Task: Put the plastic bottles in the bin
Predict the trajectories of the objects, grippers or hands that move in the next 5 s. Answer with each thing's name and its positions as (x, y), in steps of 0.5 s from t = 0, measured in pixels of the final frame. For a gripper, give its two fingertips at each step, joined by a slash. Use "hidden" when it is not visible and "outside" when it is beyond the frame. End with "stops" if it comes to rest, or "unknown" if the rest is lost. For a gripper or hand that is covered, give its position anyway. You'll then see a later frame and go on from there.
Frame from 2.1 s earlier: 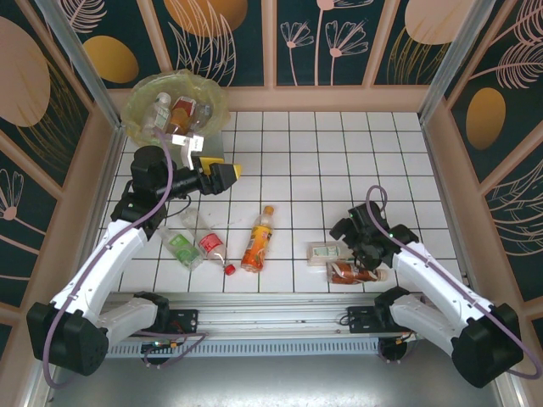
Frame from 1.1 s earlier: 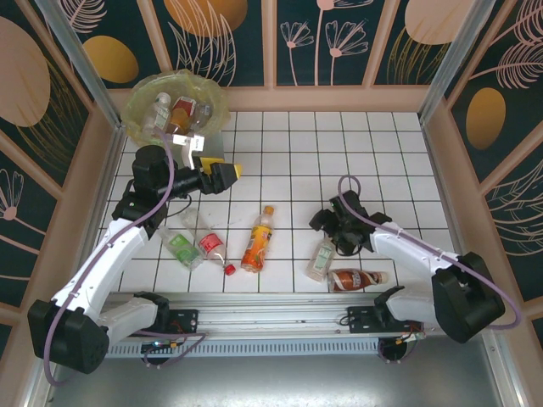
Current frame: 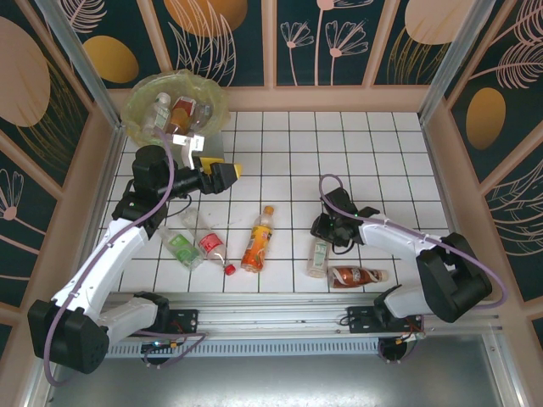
clear bottle with white label: (319, 253) (310, 219) (299, 196) (288, 182) (288, 182) (286, 175) (273, 143) (223, 92) (204, 94) (194, 107) (190, 114)
robot's left gripper: (224, 162)/(240, 166) (236, 175)/(250, 179) (259, 188)/(270, 196) (279, 181)/(291, 191) (286, 182)/(297, 187) (285, 183)/(295, 187) (273, 145)/(286, 149) (220, 93)/(238, 94) (179, 92)/(198, 92) (167, 107)/(187, 108) (163, 111)/(190, 112)
robot's right gripper: (317, 231)/(327, 236) (309, 206)/(319, 208) (287, 161)/(296, 161) (282, 159)/(290, 158) (281, 159)/(289, 159) (279, 157)/(299, 155) (291, 161)/(314, 155) (297, 169)/(322, 164) (299, 170)/(325, 166) (300, 176)/(326, 172) (303, 175)/(329, 172)

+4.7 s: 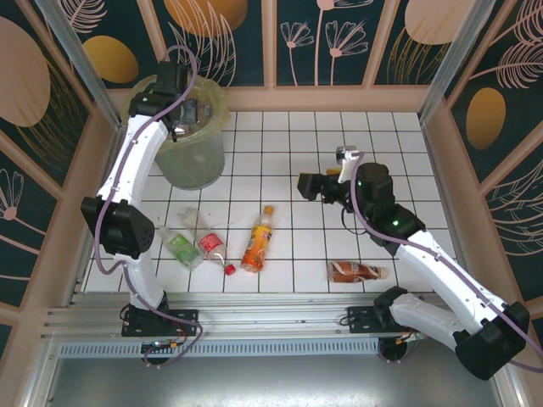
brown coffee bottle: (356, 272) (356, 272) (356, 271) (356, 271) (356, 271) (356, 271) (350, 267) (329, 240) (306, 216) (286, 198) (278, 198)
robot's left gripper: (165, 110)/(186, 111) (165, 111)/(192, 112) (190, 112)/(216, 111) (251, 160)/(265, 175) (260, 179)/(273, 197) (255, 179)/(270, 198) (256, 179)/(270, 198) (258, 181)/(274, 197) (260, 177)/(278, 183) (268, 172)/(281, 176) (272, 173)/(281, 174)
robot's right gripper: (301, 175)/(327, 172) (304, 176)/(330, 174) (315, 184)/(342, 191) (326, 210)/(352, 225) (340, 244)/(365, 265) (342, 261)/(366, 285) (336, 263)/(354, 279) (320, 243)/(336, 250) (295, 216)/(312, 215) (273, 207)/(286, 201) (269, 210)/(280, 203)

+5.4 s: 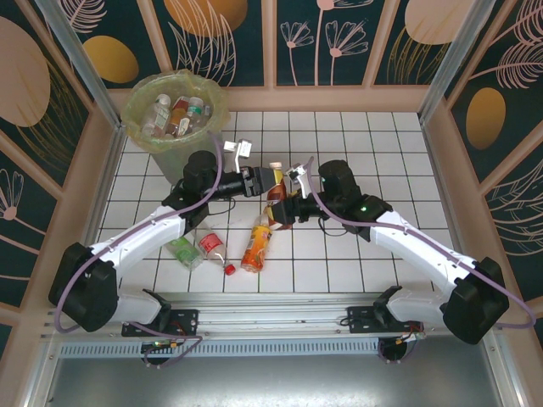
brown coffee bottle: (278, 198) (278, 198) (276, 184) (247, 138) (206, 103) (185, 98) (180, 103) (180, 108) (183, 107) stops
robot's left gripper: (275, 174)/(282, 174) (277, 176)/(282, 176) (275, 169)/(280, 170) (241, 112)/(251, 112) (189, 75)/(204, 75) (168, 82)/(183, 81) (159, 82)/(171, 82) (159, 79)/(171, 78) (156, 81)/(167, 79) (158, 69)/(169, 66) (165, 79)/(176, 76)
robot's right gripper: (269, 210)/(280, 203) (269, 210)/(280, 203) (266, 211)/(283, 199) (278, 182)/(301, 169) (285, 172)/(312, 158) (285, 173)/(312, 159) (284, 176)/(310, 162) (283, 176)/(310, 163) (282, 177)/(309, 164) (281, 179)/(307, 167) (281, 181)/(306, 169)

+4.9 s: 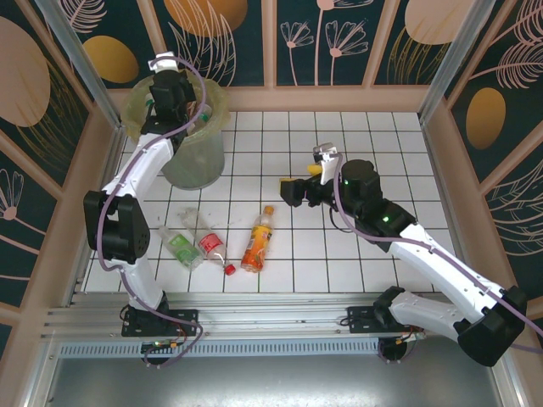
orange drink bottle: (258, 242) (258, 242) (258, 242) (258, 242) (258, 242) (258, 242) (260, 239) (265, 232) (275, 221) (269, 214) (262, 207)
robot's left gripper: (164, 76)/(175, 74) (162, 88)/(177, 85) (153, 110)/(178, 103) (180, 139)/(208, 136) (186, 182)/(212, 181) (191, 192)/(214, 196) (191, 192)/(214, 196) (195, 195)/(217, 197) (208, 203)/(224, 202) (240, 200)/(249, 199) (252, 188)/(255, 188)
robot's right gripper: (281, 181)/(307, 169) (281, 181)/(306, 169) (279, 182)/(304, 171) (272, 200)/(298, 196) (262, 231)/(287, 234) (253, 245)/(277, 250) (246, 252)/(267, 255) (256, 247)/(276, 248) (271, 231)/(288, 230) (263, 219)/(276, 214) (257, 226)/(268, 219)

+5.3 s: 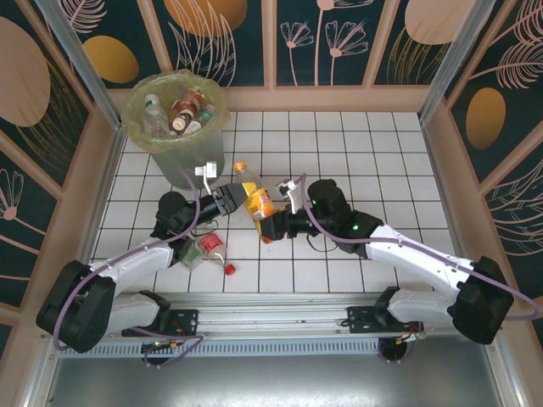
orange drink bottle: (258, 203) (252, 173) (238, 149) (211, 133) (185, 117) (169, 109) (169, 113) (168, 111) (167, 108) stops
robot's left gripper: (253, 186)/(255, 185) (252, 176)/(256, 175) (210, 103)/(224, 101) (167, 63)/(187, 60) (160, 72)/(181, 72) (152, 72)/(174, 73) (155, 83)/(188, 87) (167, 80)/(201, 78) (188, 136)/(213, 139) (177, 184)/(203, 184) (152, 195)/(180, 189)
robot's right gripper: (257, 225)/(267, 218) (255, 225)/(271, 213) (268, 210)/(287, 196) (273, 206)/(293, 193) (277, 207)/(297, 193) (278, 207)/(299, 195) (279, 206)/(299, 194) (275, 209)/(295, 197) (247, 240)/(267, 225) (224, 249)/(241, 237) (209, 258)/(226, 245)

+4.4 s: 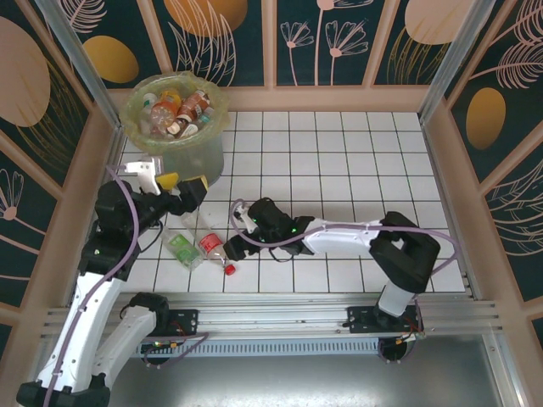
clear bottle with red label and cap: (207, 240) (207, 240) (209, 237) (223, 229) (231, 212) (226, 222) (216, 198) (186, 96) (184, 81) (192, 93) (201, 97)
robot's left gripper: (178, 175)/(203, 177) (158, 195)/(186, 190) (140, 198)/(169, 189) (176, 208)/(196, 198) (202, 213)/(213, 200) (209, 205)/(213, 197) (198, 174)/(204, 169) (165, 69)/(181, 65) (167, 53)/(185, 51) (177, 68)/(200, 70) (179, 75)/(209, 77)
robot's right gripper: (227, 248)/(245, 236) (210, 257)/(227, 244) (209, 254)/(226, 242) (227, 247)/(240, 239) (229, 230)/(242, 221) (226, 242)/(235, 233) (224, 242)/(240, 224) (252, 230)/(269, 212) (260, 227)/(278, 210) stops

